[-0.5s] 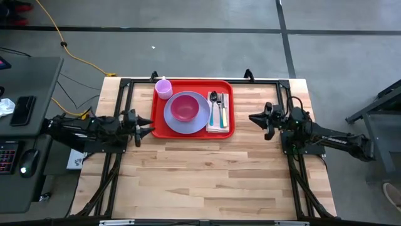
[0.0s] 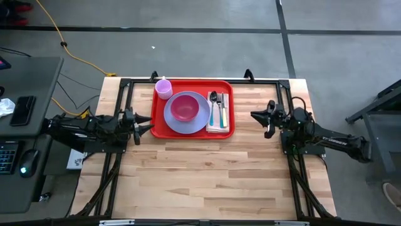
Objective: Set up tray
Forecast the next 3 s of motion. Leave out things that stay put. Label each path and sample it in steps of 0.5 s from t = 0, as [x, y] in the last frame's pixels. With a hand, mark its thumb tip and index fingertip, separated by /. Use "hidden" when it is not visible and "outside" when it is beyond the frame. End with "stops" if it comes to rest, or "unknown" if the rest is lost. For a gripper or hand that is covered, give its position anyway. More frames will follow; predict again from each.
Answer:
human hand: outside outside outside [9, 169]/[15, 166] [15, 163]/[23, 161] [21, 158]/[31, 157] [25, 154]/[36, 154]

